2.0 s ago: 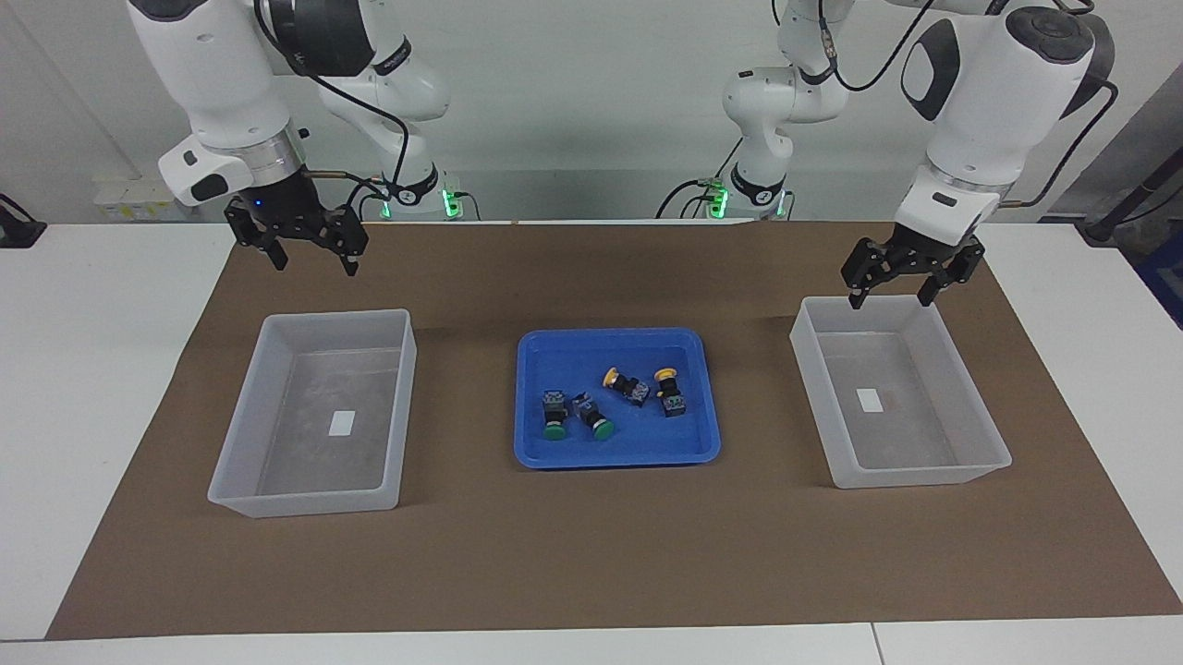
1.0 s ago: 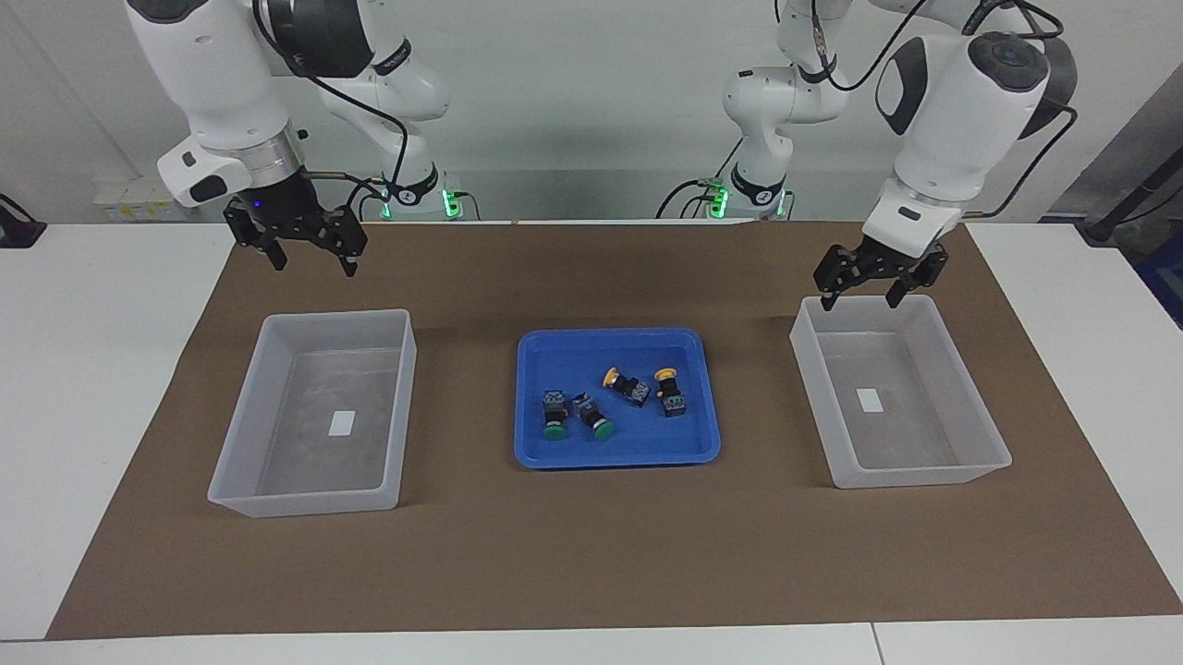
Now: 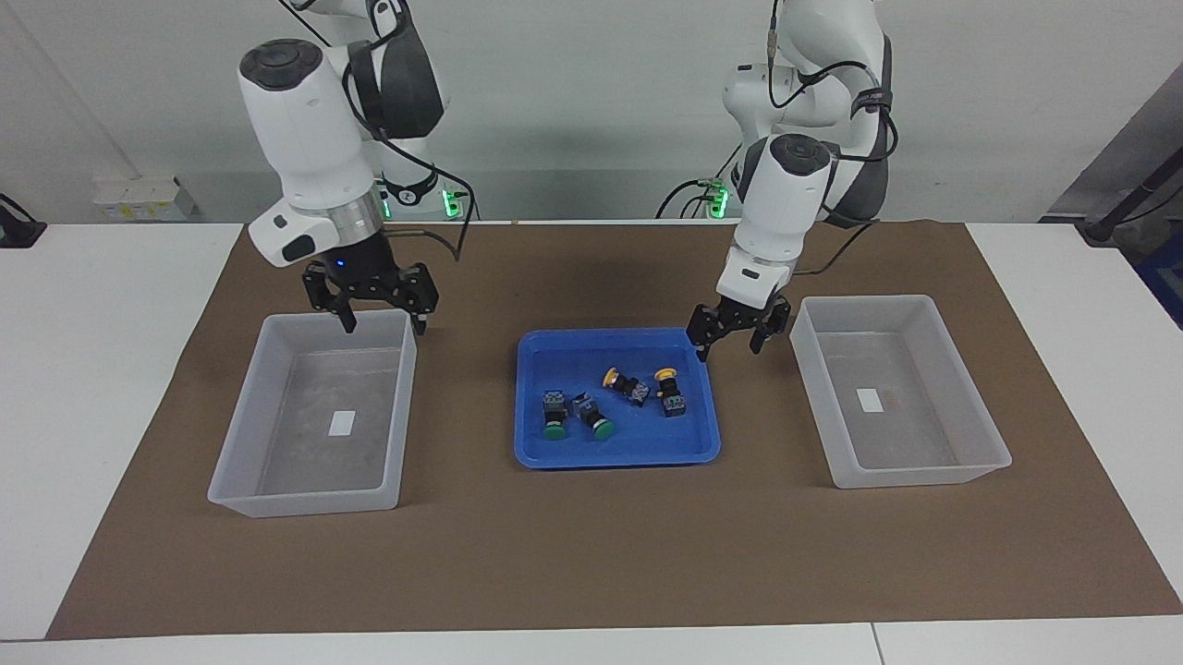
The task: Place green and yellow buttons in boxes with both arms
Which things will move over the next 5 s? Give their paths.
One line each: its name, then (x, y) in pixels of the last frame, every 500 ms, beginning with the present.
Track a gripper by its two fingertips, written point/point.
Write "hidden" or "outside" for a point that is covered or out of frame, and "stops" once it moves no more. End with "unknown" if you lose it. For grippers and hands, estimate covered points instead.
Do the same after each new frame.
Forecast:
green push button: (555, 416) (555, 416) (555, 416) (555, 416) (555, 416) (556, 414) (489, 404) (382, 409) (321, 428) (314, 449) (318, 454)
yellow push button: (669, 392) (669, 392) (669, 392) (669, 392) (671, 392) (671, 392) (677, 393) (739, 405) (857, 413) (893, 408) (903, 405)
robot's left gripper: (703, 360)/(752, 352) (674, 375)/(720, 367) (661, 385)/(705, 377) (654, 397)/(693, 390) (655, 403)/(688, 397) (660, 406)/(681, 403) (661, 407)/(683, 404) (713, 419)/(736, 412) (846, 425)/(869, 417) (882, 417)/(905, 412) (896, 417)/(916, 412)
robot's right gripper: (355, 329)/(419, 332) (448, 381)/(507, 384) (501, 398)/(557, 399) (529, 415)/(576, 416) (535, 422)/(574, 422) (549, 425)/(566, 425) (498, 407)/(517, 408) (378, 415)/(398, 416) (310, 430)/(330, 430) (306, 458)/(325, 458) (282, 441)/(342, 440)

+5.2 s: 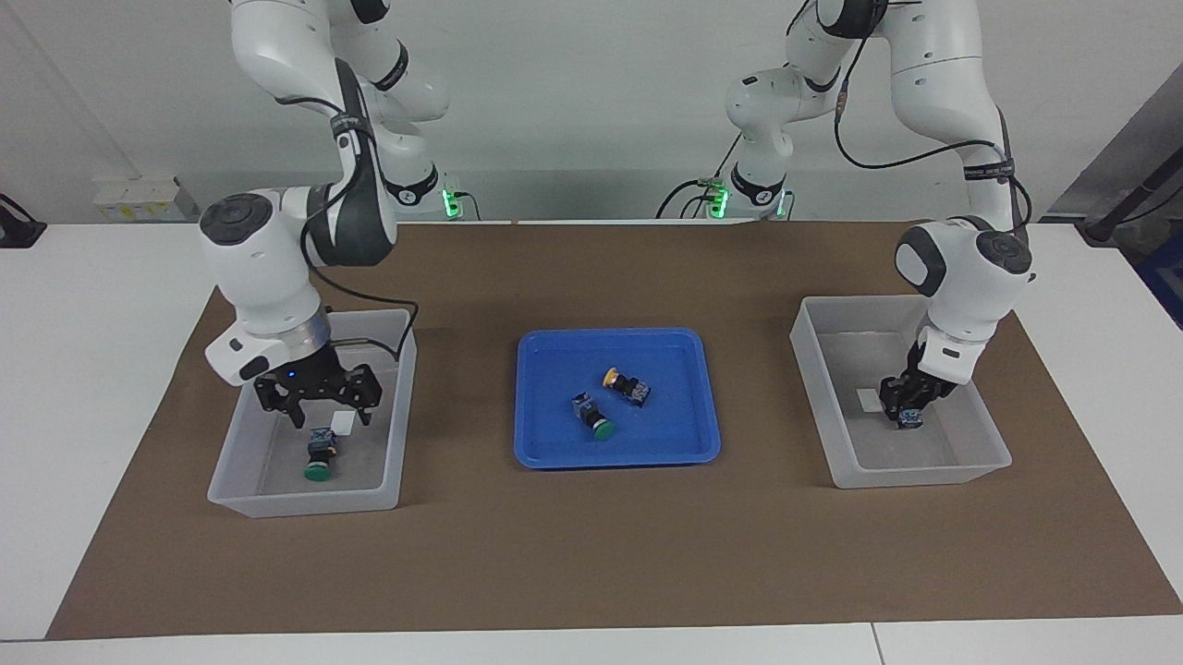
green push button: (593, 416) (593, 416) (593, 416) (593, 416) (586, 416) (529, 413) (414, 412) (344, 427) (338, 439) stops
yellow push button: (627, 386) (627, 386) (627, 386) (627, 386) (627, 386) (627, 386) (627, 386) (627, 386) (631, 384) (639, 381) (682, 384)
robot's left gripper: (894, 417)/(915, 412) (889, 407)/(930, 397) (831, 384)/(871, 365) (782, 386)/(818, 363) (760, 387)/(794, 364) (730, 390)/(755, 366) (672, 389)/(691, 364) (629, 392)/(647, 368) (623, 397)/(640, 374) (625, 395)/(637, 380) (643, 395)/(651, 384)
robot's right gripper: (305, 422)/(367, 420) (442, 395)/(501, 389) (532, 404)/(586, 390) (566, 415)/(614, 399) (581, 416)/(598, 410) (526, 410)/(545, 406) (391, 407)/(412, 405) (332, 417)/(352, 416) (332, 438)/(351, 437) (309, 437)/(366, 434) (281, 372)/(346, 372)

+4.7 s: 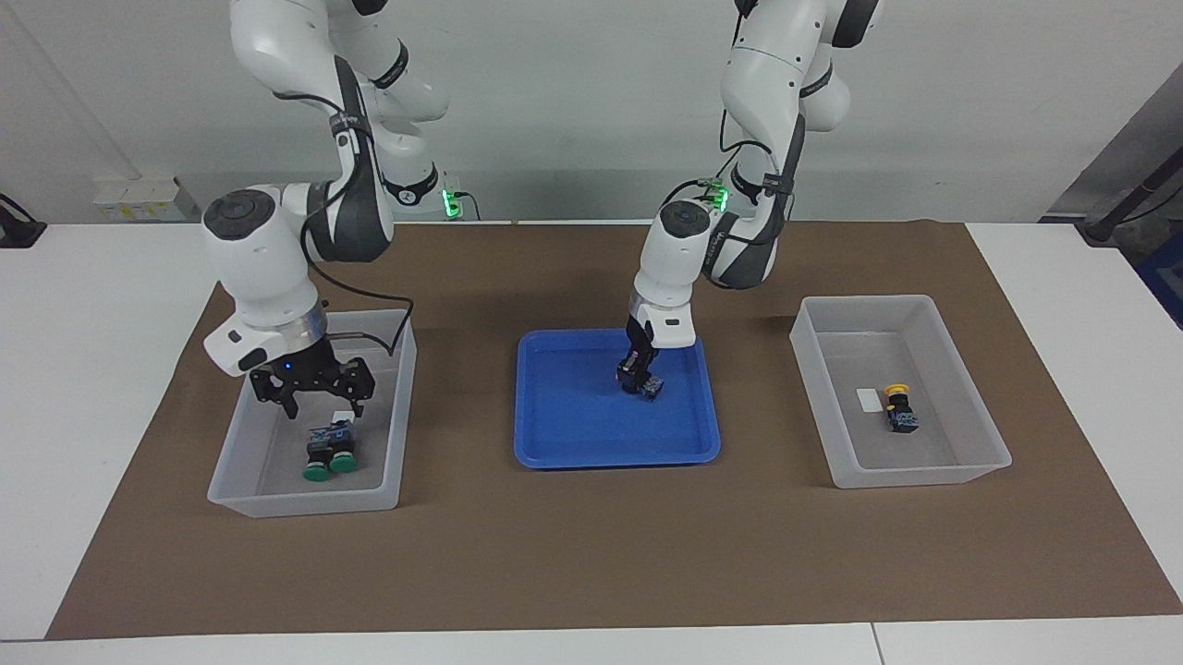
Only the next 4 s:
yellow push button: (641, 381) (718, 387) (819, 396) (863, 407) (860, 420) stops
robot's left gripper: (628, 393)/(636, 383) (673, 401)/(681, 388) (807, 402)/(819, 390) (880, 413)/(895, 406) (851, 419)/(869, 413) (854, 418)/(893, 406) (871, 384)/(916, 371) (881, 331)/(941, 320) (880, 318)/(940, 307)
robot's right gripper: (296, 415)/(357, 414) (276, 340)/(343, 341) (283, 283)/(349, 287) (306, 280)/(370, 283) (311, 279)/(373, 284) (312, 276)/(374, 283) (311, 277)/(373, 283) (304, 274)/(367, 280) (294, 264)/(359, 271)

